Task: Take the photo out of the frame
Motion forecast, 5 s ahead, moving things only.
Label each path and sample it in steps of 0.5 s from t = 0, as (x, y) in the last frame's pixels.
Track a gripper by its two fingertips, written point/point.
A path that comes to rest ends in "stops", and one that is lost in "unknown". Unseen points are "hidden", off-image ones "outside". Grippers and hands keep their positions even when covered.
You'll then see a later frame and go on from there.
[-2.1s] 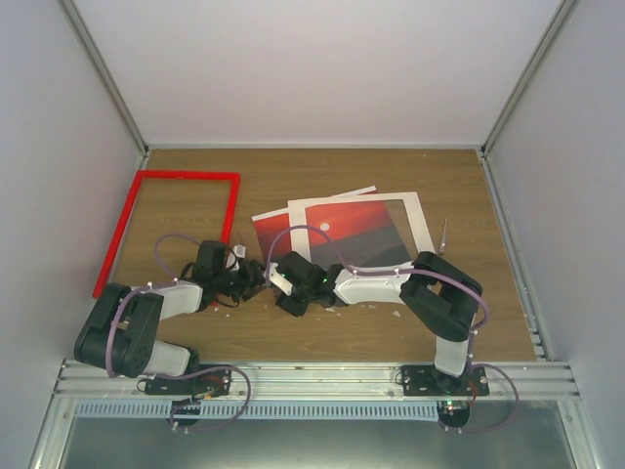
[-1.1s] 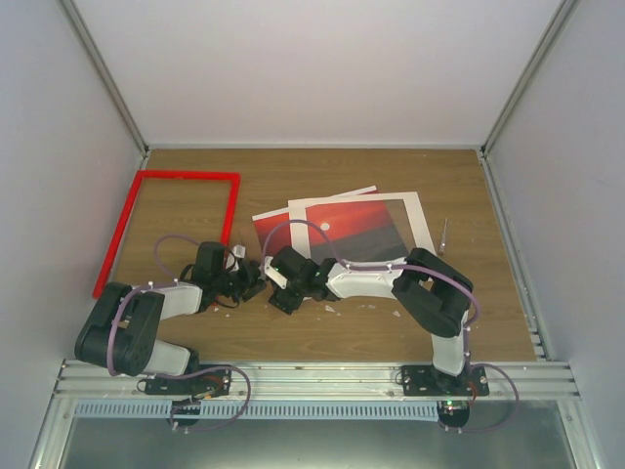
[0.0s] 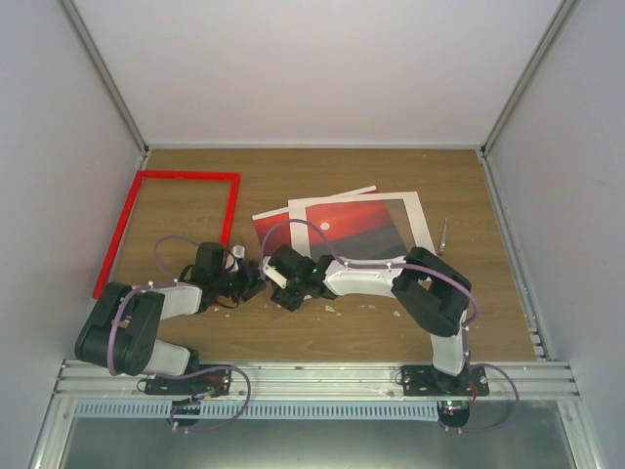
robot's left gripper: (265, 285)/(274, 274) (265, 285)/(274, 275) (265, 285)/(274, 275) (263, 284)/(272, 274) (251, 288)/(261, 279) (249, 290)/(258, 282) (252, 289)/(259, 282) (254, 288)/(261, 282) (254, 291)/(263, 284) (259, 294)/(267, 285) (259, 294)/(268, 285)
robot's right gripper: (278, 300)/(289, 279) (278, 309)/(292, 279) (280, 314)/(294, 283) (278, 311)/(292, 281) (279, 312)/(292, 281) (274, 310)/(288, 279) (273, 310)/(286, 281) (274, 306)/(282, 286) stops

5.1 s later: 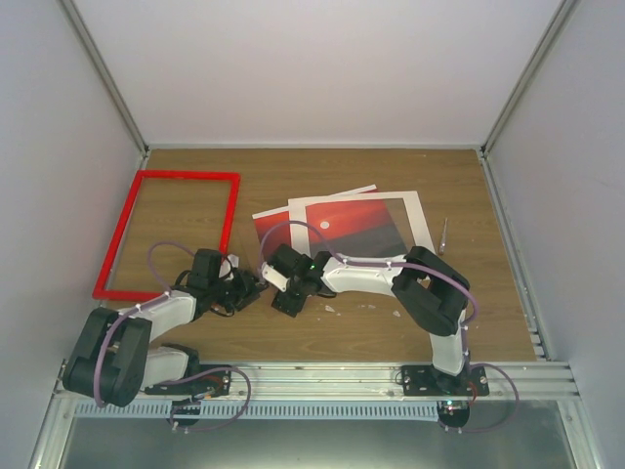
sunset photo: (328, 241) (329, 240) (332, 239) (333, 238) (334, 237) (334, 236) (334, 236) (334, 236) (334, 236) (335, 235) (337, 232)
robot's left gripper: (259, 294)/(267, 285) (260, 293)/(268, 285) (261, 289)/(269, 280) (267, 289)/(275, 279) (274, 282)/(282, 273) (260, 270)/(271, 261) (255, 276)/(267, 268) (252, 281)/(262, 273) (256, 282)/(265, 275) stops
robot's right gripper: (278, 309)/(289, 285) (278, 301)/(286, 284) (279, 297)/(286, 284) (281, 292)/(287, 281) (281, 289)/(287, 278) (289, 285)/(301, 268) (275, 294)/(293, 272) (274, 296)/(292, 278) (279, 292)/(292, 278) (280, 290)/(287, 282) (285, 285)/(289, 281)

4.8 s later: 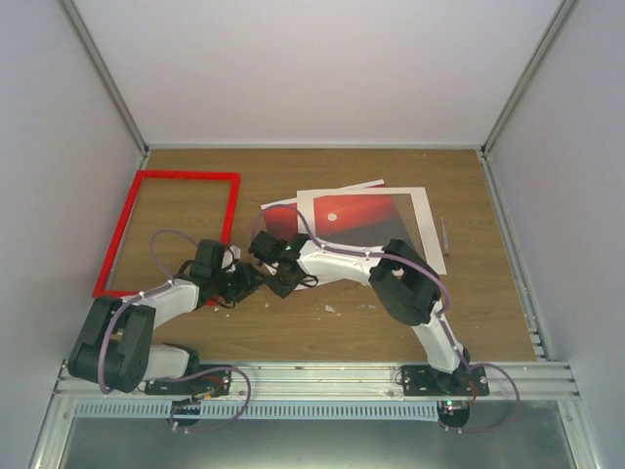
sunset photo: (336, 234) (340, 231) (340, 231) (340, 231) (340, 231) (340, 231) (340, 231) (337, 231) (326, 227) (315, 223) (286, 208)
robot's left gripper: (258, 286)/(267, 278) (261, 286)/(270, 278) (262, 289)/(272, 282) (263, 290)/(272, 282) (266, 289)/(275, 281) (273, 281)/(282, 272) (281, 275)/(288, 264) (288, 263)/(291, 259) (287, 262)/(287, 262) (273, 251)/(273, 251) (247, 224)/(247, 224)
robot's right gripper: (282, 286)/(287, 282) (289, 285)/(294, 280) (287, 292)/(299, 278) (293, 289)/(302, 279) (296, 284)/(300, 280) (297, 277)/(299, 275) (297, 278)/(299, 275) (292, 280)/(298, 274) (294, 271)/(314, 255) (295, 255)/(321, 240) (302, 257)/(330, 243)

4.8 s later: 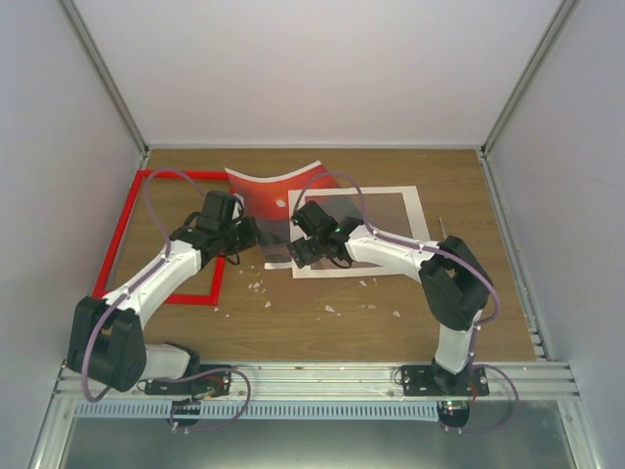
sunset photo: (296, 214) (265, 197) (234, 180) (257, 176) (319, 182) (335, 202) (330, 235) (330, 242) stops
robot's left gripper: (259, 234)/(259, 234) (228, 210)/(228, 210) (216, 179)/(216, 179) (267, 172)/(267, 172) (335, 182)/(335, 182) (325, 215)/(325, 215) (280, 252)/(280, 252) (271, 254)/(271, 254) (260, 254)/(270, 253) (234, 236)/(261, 230) (181, 236)/(216, 229)
robot's right gripper: (295, 253)/(322, 239) (307, 252)/(337, 238) (322, 248)/(355, 236) (352, 233)/(390, 228) (382, 221)/(423, 223) (390, 218)/(431, 220) (371, 227)/(410, 224) (360, 234)/(397, 229) (360, 235)/(397, 231) (389, 222)/(427, 224) (433, 216)/(474, 223)

